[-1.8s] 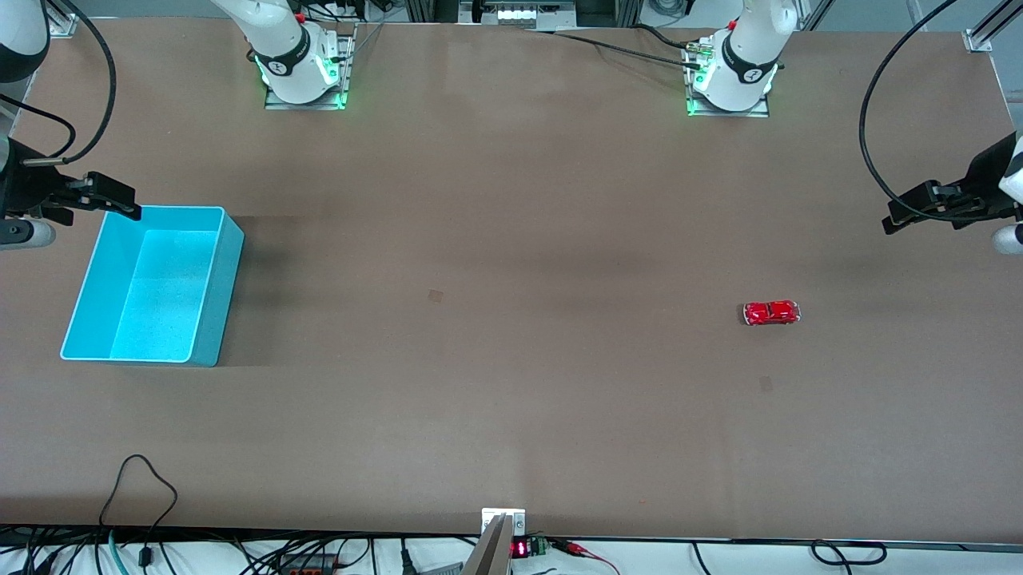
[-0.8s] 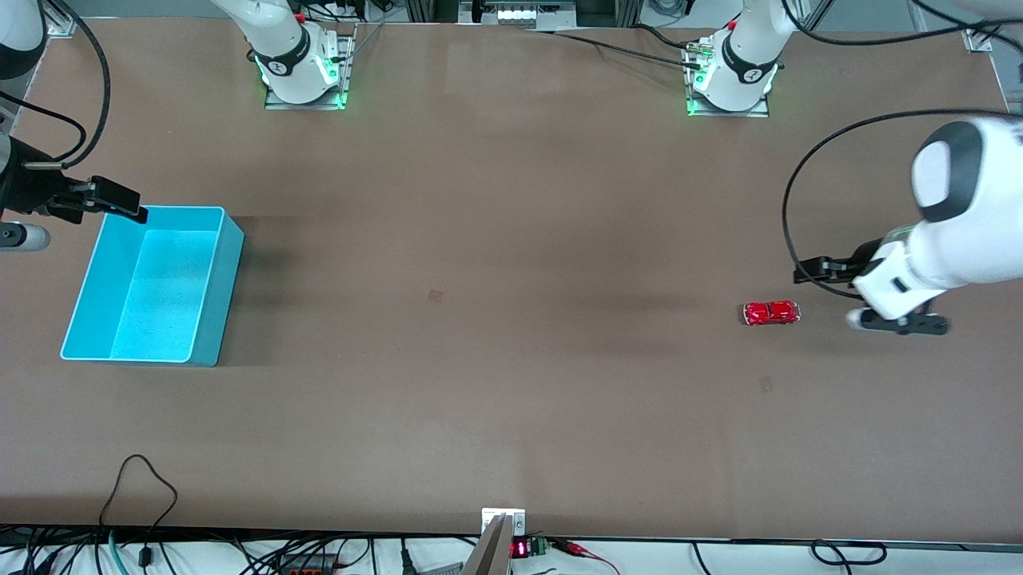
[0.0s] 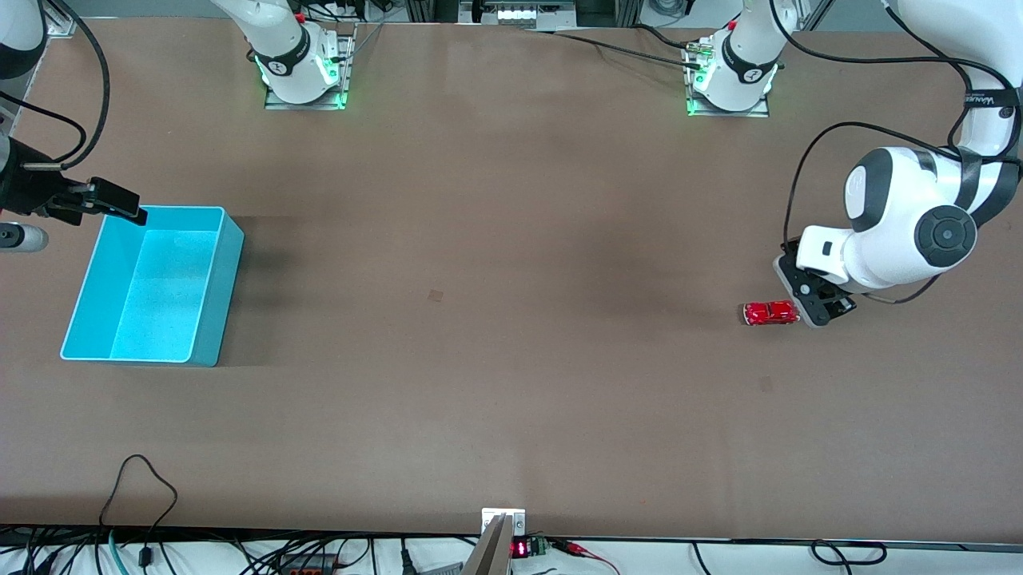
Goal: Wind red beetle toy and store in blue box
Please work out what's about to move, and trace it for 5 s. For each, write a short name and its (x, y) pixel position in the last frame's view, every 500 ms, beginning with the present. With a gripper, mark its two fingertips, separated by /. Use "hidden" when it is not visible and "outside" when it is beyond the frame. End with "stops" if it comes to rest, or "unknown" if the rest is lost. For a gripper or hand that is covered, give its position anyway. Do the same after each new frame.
red beetle toy car: (770, 313) (770, 313) (770, 313) (770, 313) (770, 311) (770, 308) (788, 307) (821, 306) (789, 299) (661, 283) (501, 263)
robot's left gripper: (784, 263)/(809, 303) (787, 277)/(794, 320) (783, 286)/(789, 327) (775, 285)/(780, 324) (774, 298)/(776, 316) (774, 298)/(776, 316) (786, 297)/(788, 316) (835, 295)/(836, 314) (832, 281)/(827, 321) (812, 262)/(808, 307) (776, 270)/(797, 316)

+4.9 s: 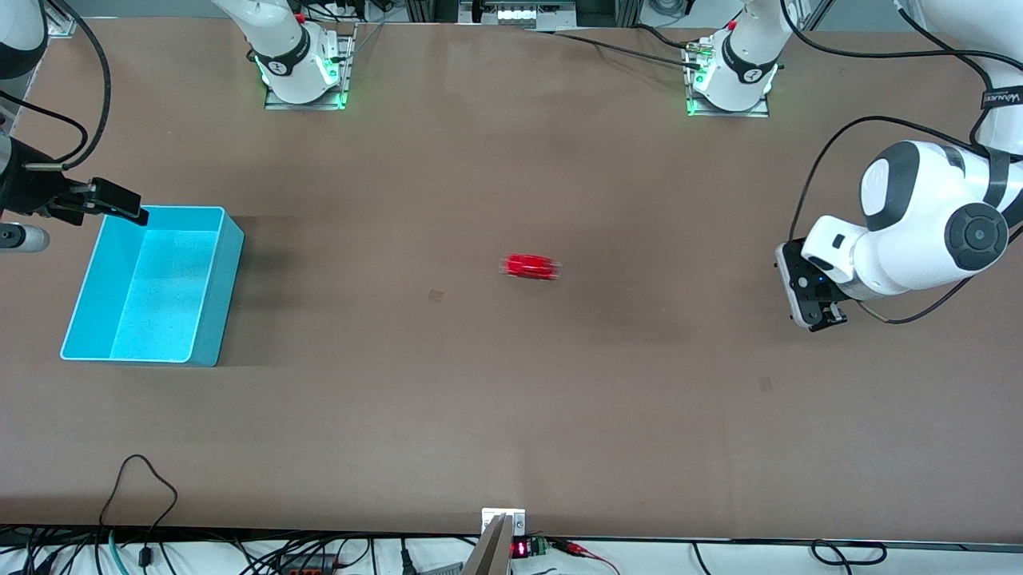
red beetle toy car: (529, 267) (392, 247) (316, 237) (289, 235) (288, 234) (286, 233) (286, 233) (286, 234) (283, 242) (264, 264) (193, 276)
robot's left gripper: (780, 267)/(796, 314) (777, 286)/(816, 322) (795, 302)/(845, 322) (835, 313)/(892, 318) (872, 294)/(931, 288) (899, 258)/(960, 249) (883, 249)/(943, 243) (884, 250)/(943, 244) (882, 240)/(942, 235) (878, 228)/(939, 226) (877, 227)/(938, 226)
robot's right gripper: (84, 219)/(143, 220) (91, 223)/(149, 224) (105, 227)/(162, 226) (168, 217)/(221, 208) (225, 190)/(269, 172) (261, 213)/(292, 182) (263, 238)/(280, 203) (274, 245)/(289, 213) (276, 248)/(284, 232) (258, 274)/(271, 258) (181, 273)/(202, 266)

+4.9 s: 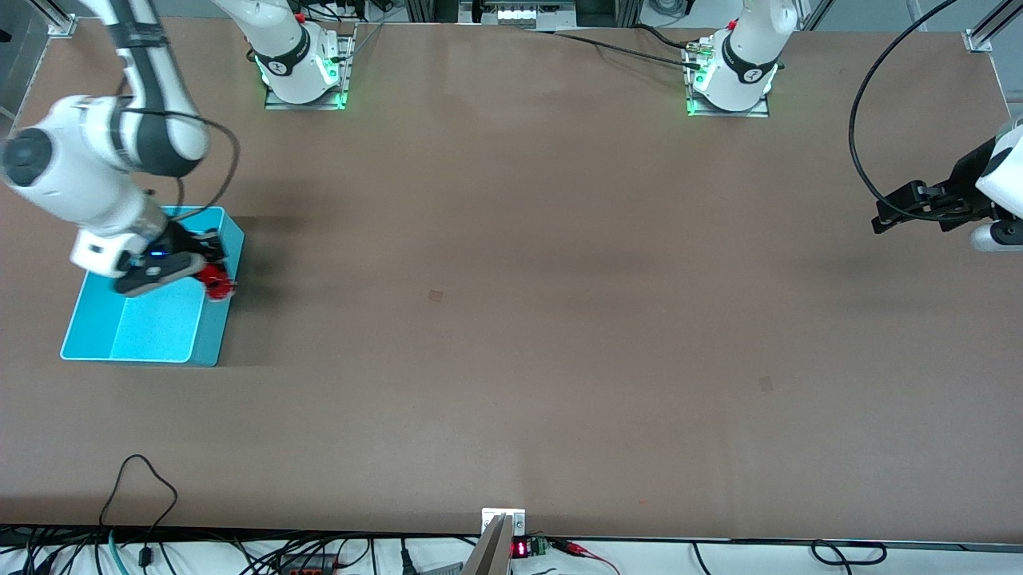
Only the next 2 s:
red beetle toy car: (211, 278) (168, 277) (162, 284) (169, 281) (169, 281)
robot's right gripper: (202, 276)/(223, 268) (143, 263)/(164, 259) (151, 279)/(172, 278) (112, 281)/(158, 278) (66, 221)/(124, 212)

